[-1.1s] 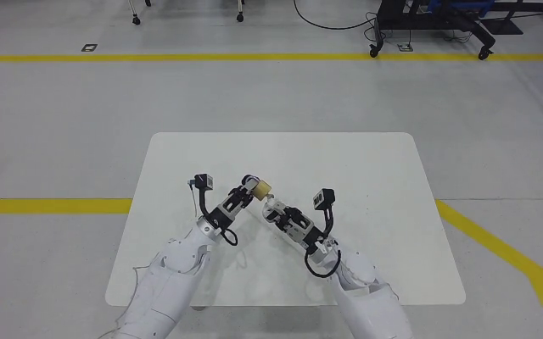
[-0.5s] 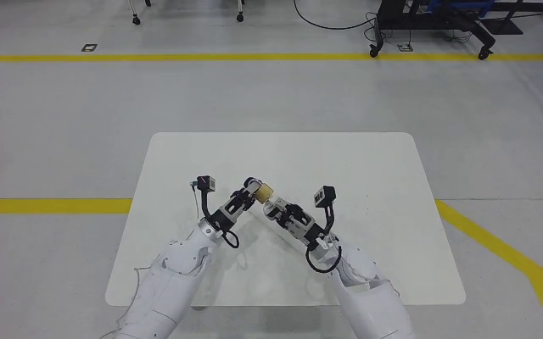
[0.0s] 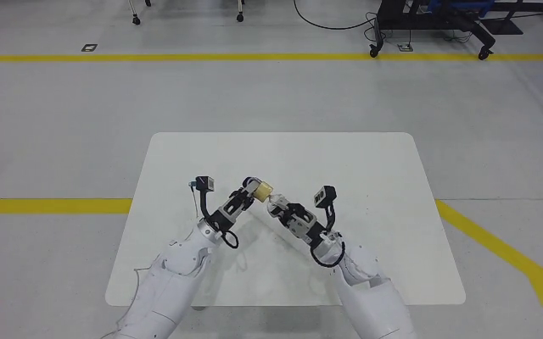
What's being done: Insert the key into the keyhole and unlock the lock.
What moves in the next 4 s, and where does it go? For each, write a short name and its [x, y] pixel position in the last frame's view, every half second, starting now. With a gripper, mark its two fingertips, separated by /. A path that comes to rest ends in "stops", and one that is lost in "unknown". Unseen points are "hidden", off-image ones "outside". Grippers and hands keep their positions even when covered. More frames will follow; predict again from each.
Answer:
brass padlock: [259, 188] [260, 194] [261, 199] [265, 201] [277, 203] [285, 204] stops
small silver key: [271, 198] [273, 201] [275, 204] [279, 207] [288, 211] [294, 214] stops
robot's left gripper: [260, 180]/[260, 180] [261, 186]/[261, 186] [256, 188]/[256, 188] [260, 190]/[260, 190] [277, 197]/[277, 197] [284, 197]/[284, 196] [264, 192]/[285, 188] [201, 170]/[226, 176] [199, 170]/[223, 177]
robot's right gripper: [271, 197]/[271, 197] [269, 200]/[269, 200] [271, 203]/[271, 203] [294, 187]/[277, 211] [338, 189]/[298, 216] stops

